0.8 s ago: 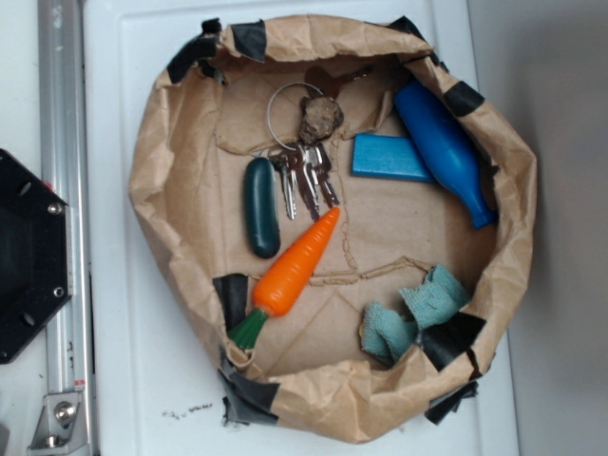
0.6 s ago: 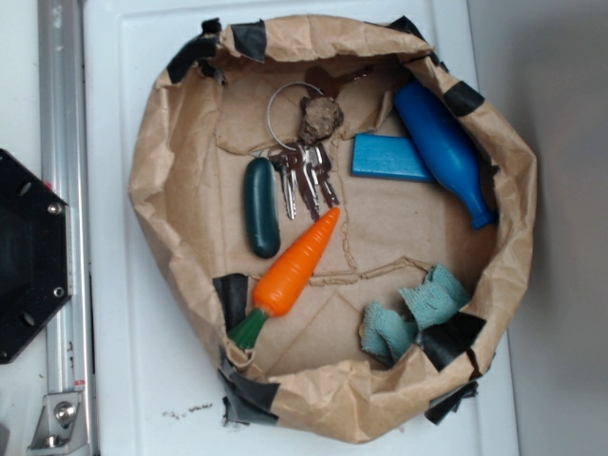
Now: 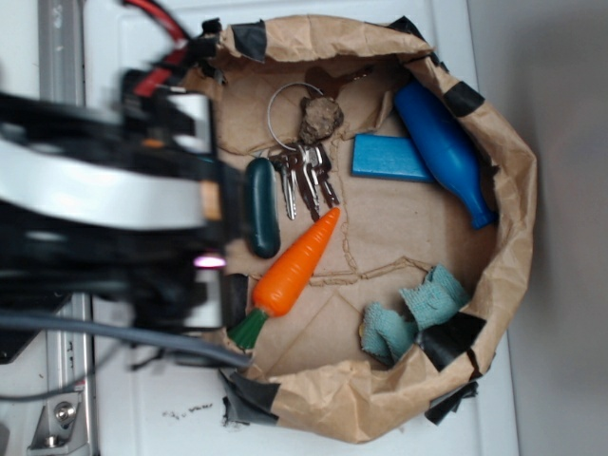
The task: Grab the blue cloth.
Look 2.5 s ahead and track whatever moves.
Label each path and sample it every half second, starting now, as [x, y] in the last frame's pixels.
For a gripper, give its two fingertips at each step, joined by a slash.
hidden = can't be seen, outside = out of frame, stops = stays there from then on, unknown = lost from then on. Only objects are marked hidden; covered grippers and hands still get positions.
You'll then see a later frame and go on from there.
light blue cloth: [414, 314] [414, 314] [414, 314] hidden [432, 324] [427, 256]
blue plastic bottle: [443, 151] [443, 151] [439, 152] [422, 161] [370, 190] hidden
robot's right gripper: [132, 169]/[136, 300] [353, 212]/[328, 317] [417, 252]/[375, 342] [418, 322]/[378, 401] [431, 342]/[409, 391] [407, 279]/[398, 311]

